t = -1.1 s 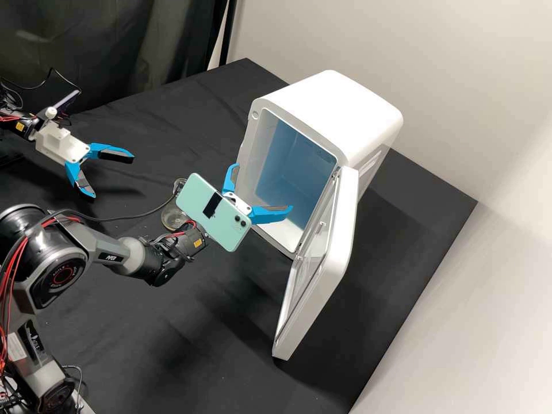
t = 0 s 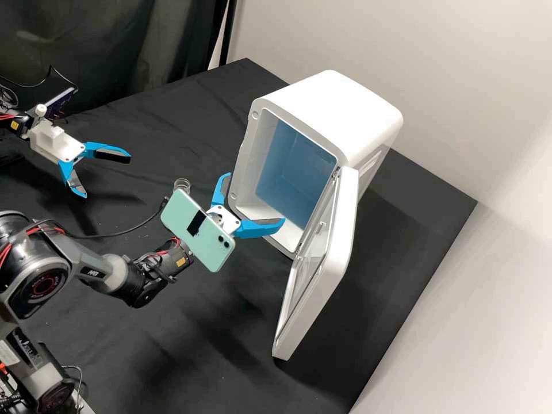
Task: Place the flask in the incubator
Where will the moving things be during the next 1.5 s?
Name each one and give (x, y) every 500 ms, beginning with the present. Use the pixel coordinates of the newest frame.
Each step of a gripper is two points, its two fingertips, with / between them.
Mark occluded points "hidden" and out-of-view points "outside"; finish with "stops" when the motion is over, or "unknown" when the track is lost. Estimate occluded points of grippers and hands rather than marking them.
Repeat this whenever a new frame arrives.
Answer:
right gripper: (230, 173)/(285, 219) (215, 180)/(272, 224) (194, 186)/(254, 227) (182, 190)/(243, 229)

